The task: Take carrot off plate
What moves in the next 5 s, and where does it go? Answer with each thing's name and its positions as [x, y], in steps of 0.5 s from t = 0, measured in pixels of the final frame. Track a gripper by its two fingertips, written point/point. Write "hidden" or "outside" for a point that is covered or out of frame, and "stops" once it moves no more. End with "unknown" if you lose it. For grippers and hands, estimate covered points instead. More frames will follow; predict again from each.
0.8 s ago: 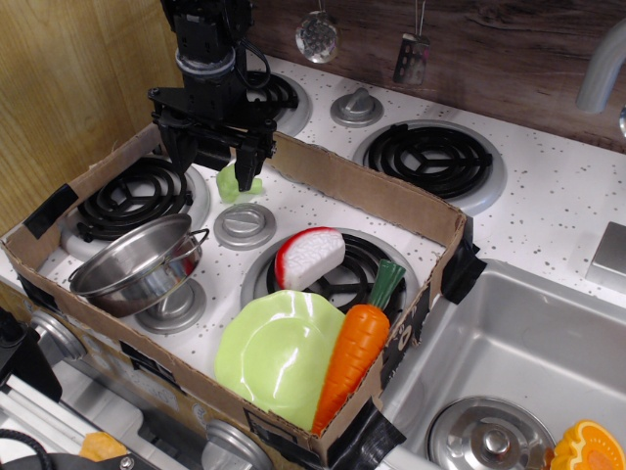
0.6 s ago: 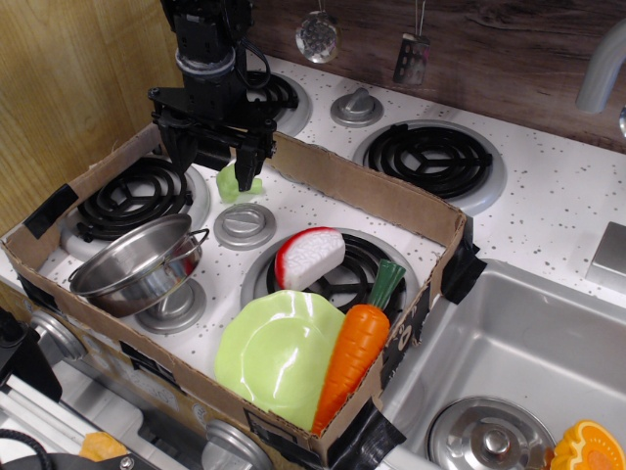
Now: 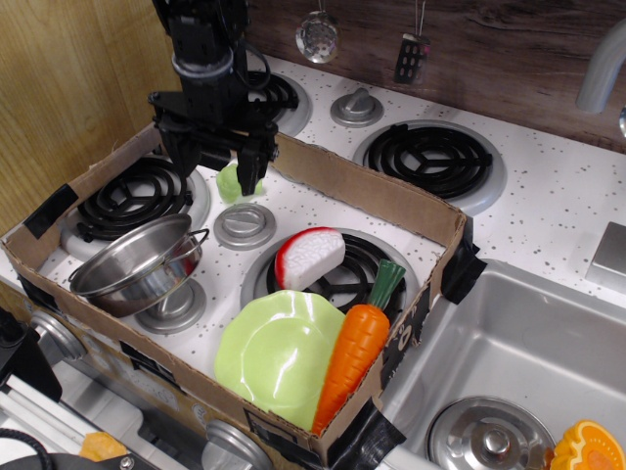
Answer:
orange toy carrot with green stem: [356, 347] [356, 347] [356, 347] [356, 347] [356, 347] [356, 347] [352, 347] [332, 331] [305, 265] [261, 199] [209, 163]
black robot gripper: [185, 177]/[247, 194] [212, 170]/[279, 187] [262, 199]/[341, 214] [311, 227]/[402, 242] [318, 257]/[405, 275] [321, 283]/[404, 301] [330, 304]/[393, 317] [340, 287]/[365, 292] [321, 226]/[348, 232] [288, 173]/[312, 181] [246, 149]/[267, 158]

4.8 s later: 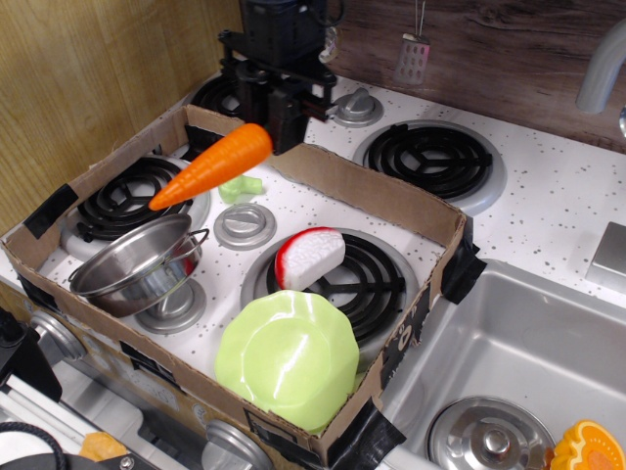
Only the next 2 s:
orange toy carrot with green stem: [227, 160] [183, 167] [141, 182] [107, 206] [104, 217]
black robot gripper: [262, 145]/[283, 154] [222, 155]/[242, 164] [182, 170]/[201, 179] [148, 192]/[167, 203] [145, 204]/[164, 215]

